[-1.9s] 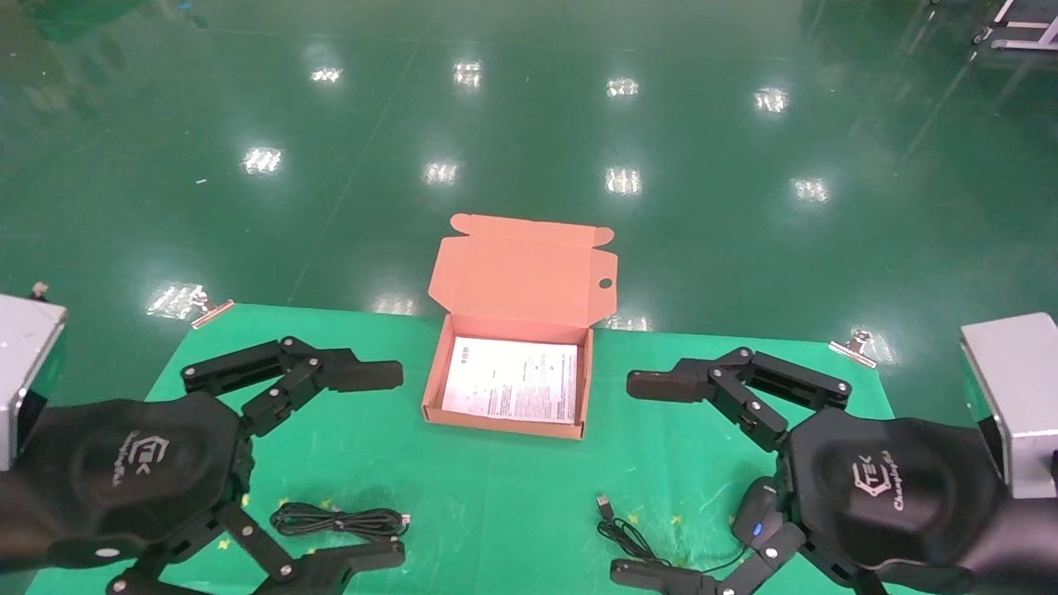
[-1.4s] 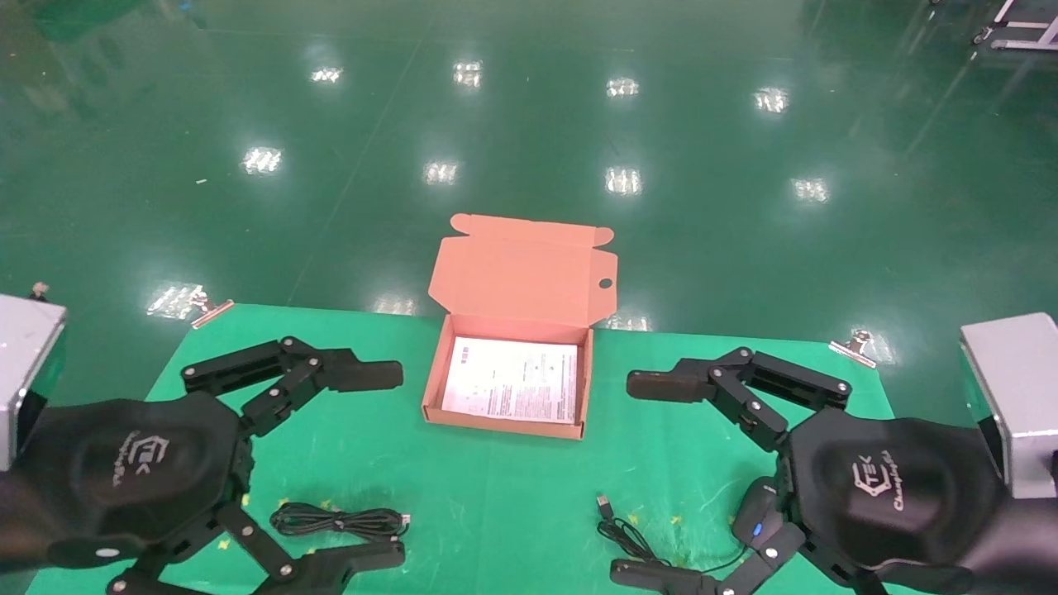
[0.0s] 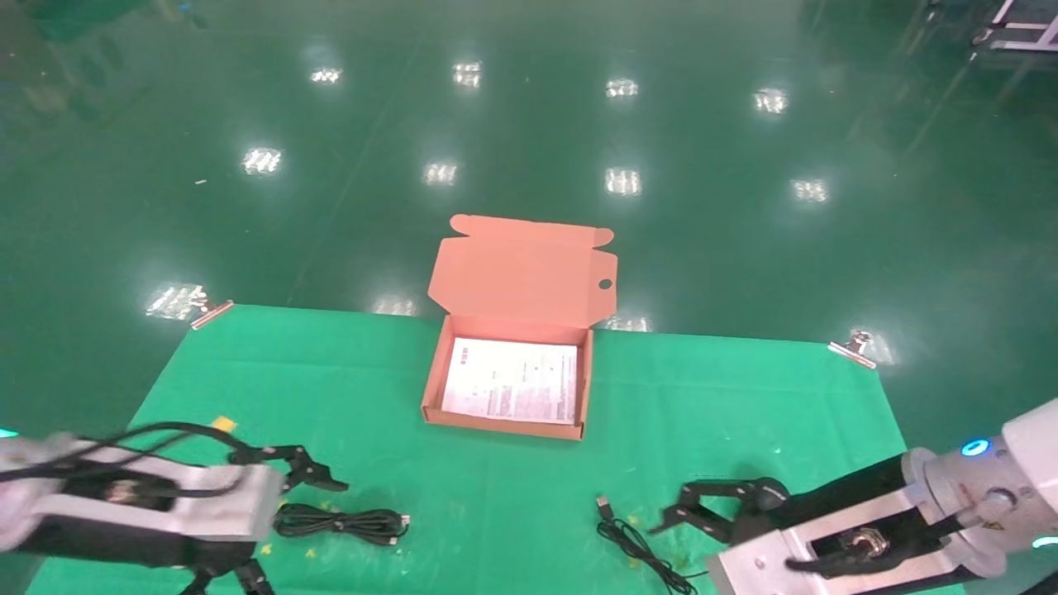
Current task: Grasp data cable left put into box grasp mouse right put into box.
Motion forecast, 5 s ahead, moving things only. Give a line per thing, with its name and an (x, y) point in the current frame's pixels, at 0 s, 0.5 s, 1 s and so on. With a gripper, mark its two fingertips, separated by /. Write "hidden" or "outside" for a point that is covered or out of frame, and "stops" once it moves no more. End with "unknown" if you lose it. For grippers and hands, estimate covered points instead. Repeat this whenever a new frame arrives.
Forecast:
black coiled data cable: (339, 522) (339, 522) (339, 522) (339, 522) (339, 524) (340, 528) (340, 533) (341, 534) (333, 395) (357, 224) (336, 187)
black wired mouse: (741, 521) (741, 521) (741, 521) (741, 521) (740, 521) (738, 523) (736, 525) (736, 526) (708, 383) (554, 225) (543, 206)
robot's left gripper: outside/(347, 510) (311, 571)/(329, 497) (338, 555)/(340, 490) (333, 564)/(333, 500) (327, 568)/(328, 505) (331, 561)/(332, 513) (334, 549)/(335, 526) (332, 536)/(333, 529) (329, 407)/(328, 402) (355, 230)/(353, 225) (327, 182)/(326, 178)
robot's right gripper: outside/(664, 546) outside/(695, 519) (694, 588)/(671, 516) outside/(658, 531) outside/(659, 535) (670, 593)/(659, 543) (664, 580)/(660, 557) (667, 559)/(666, 552) (691, 366)/(691, 360) (582, 182)/(584, 176) (544, 150)/(546, 144)

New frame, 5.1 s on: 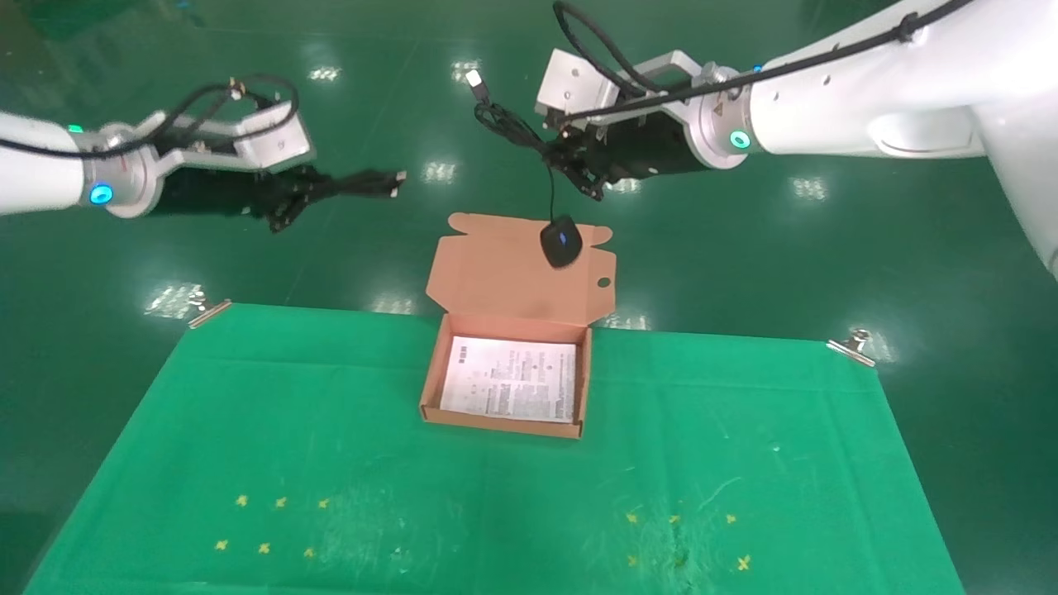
black coiled data cable: (329, 187) (256, 200) (259, 201) (261, 201) (263, 202) (307, 219) (414, 262) (498, 309) (514, 336) (508, 369) (512, 360)
black wired mouse: (549, 208) (494, 311) (491, 331) (488, 351) (491, 362) (500, 374) stops
robot's left gripper: (316, 186)/(314, 182) (255, 204)/(253, 200) (252, 206)/(250, 202) (251, 207)/(249, 203) (250, 208)/(248, 204) (288, 223)/(287, 220) (413, 266)/(412, 262) (493, 315)/(492, 312) (503, 337)/(502, 332) (488, 322)/(485, 309) (437, 215)/(424, 176)
robot's right gripper: (540, 161)/(542, 155) (495, 246)/(497, 241) (502, 313)/(505, 308) (516, 343)/(518, 338) (510, 339)/(512, 335) (543, 334)/(549, 321) (636, 325)/(654, 291) (677, 333)/(706, 279) (683, 341)/(715, 283) (683, 332)/(716, 273) (703, 284)/(737, 222)

